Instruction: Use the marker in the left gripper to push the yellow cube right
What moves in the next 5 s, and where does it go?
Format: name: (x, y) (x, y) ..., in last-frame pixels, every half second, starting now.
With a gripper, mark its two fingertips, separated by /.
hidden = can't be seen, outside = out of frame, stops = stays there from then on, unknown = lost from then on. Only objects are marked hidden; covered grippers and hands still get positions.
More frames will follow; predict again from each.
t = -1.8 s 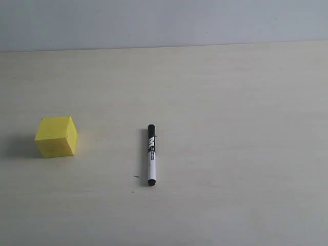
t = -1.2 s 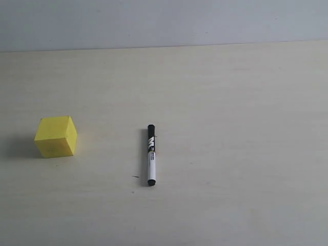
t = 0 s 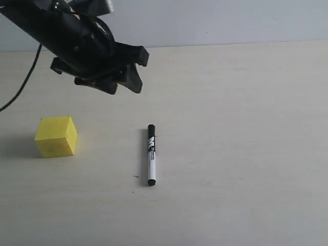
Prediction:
black and white marker: (152, 155) (152, 155) (152, 155) (152, 155) (152, 155) (151, 155) (151, 155) (150, 155) (132, 143) (72, 141) (12, 139)
robot's left gripper: (115, 91)/(141, 90) (128, 128)/(157, 129) (132, 153)/(161, 155) (139, 158)/(167, 159) (139, 158)/(167, 159) (139, 161)/(162, 162) (139, 162)/(164, 162) (142, 165)/(160, 166) (150, 105)/(159, 109) (40, 23)/(47, 32) outside

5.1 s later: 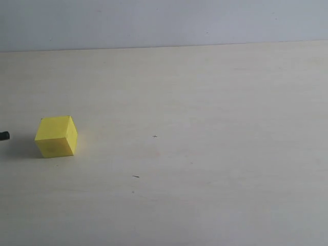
black and white marker: (0, 139) (0, 142) (8, 137) (21, 137) (34, 136) (50, 133) (66, 130) (87, 127) (73, 131) (75, 131) (89, 134)
yellow cube: (56, 136) (56, 136) (63, 136) (77, 137) (91, 137) (104, 137) (117, 136) (137, 135) (139, 136) (139, 136) (150, 135)
robot's left gripper: outside outside (7, 134)/(3, 143) (2, 134)/outside (24, 135)/(20, 143) (31, 139)/(28, 147) (40, 134)/(37, 142) (78, 124)/(74, 132) (61, 129)/(58, 138) (64, 130)/(61, 139) (64, 145)/(61, 153)

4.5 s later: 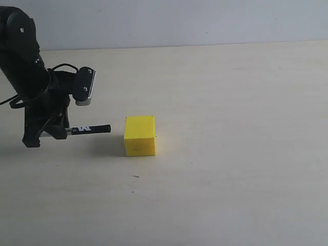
black and white marker: (75, 131) (89, 134) (103, 136) (108, 138) (111, 138) (112, 134) (112, 131) (145, 127) (156, 127) (152, 126) (168, 128)
yellow cube: (139, 136) (150, 135) (160, 134) (165, 133) (166, 133) (171, 132) (178, 132) (194, 133) (207, 135) (217, 136) (229, 138)
robot's left gripper: (64, 130)/(61, 139) (64, 145)/(61, 153) (92, 139)/(89, 147) (87, 138)/(87, 146) (97, 145)/(98, 153) (117, 129)/(118, 137) (101, 130)/(99, 138) (127, 123)/(126, 130) (155, 124)/(153, 131) (135, 121)/(134, 128) (144, 130)/(143, 137)

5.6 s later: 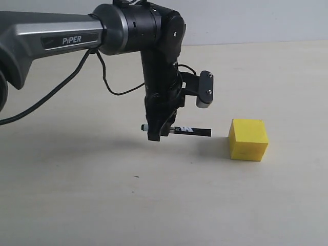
black and white marker: (176, 130) (177, 132) (186, 124) (194, 131) (187, 135) (180, 110) (148, 99) (142, 125) (152, 145) (153, 148) (153, 148)
yellow cube: (248, 139) (248, 139) (248, 139) (248, 139) (262, 142) stops
robot's left gripper: (167, 129)/(165, 136) (166, 129)/(164, 137) (176, 121)/(176, 128) (184, 130)/(183, 138) (179, 134)/(178, 142) (172, 125)/(172, 133) (128, 103)/(138, 106) (139, 155)/(150, 153) (152, 155)/(162, 154) (151, 158)/(161, 157) (148, 159)/(165, 156)

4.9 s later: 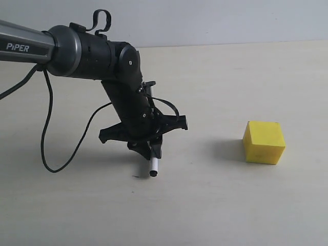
robot's left gripper: (151, 158)/(161, 157) (147, 159)/(166, 156) (145, 121)/(148, 121) (116, 102)/(116, 102) (113, 105)/(114, 105) (85, 107)/(85, 107) outside outside outside outside outside

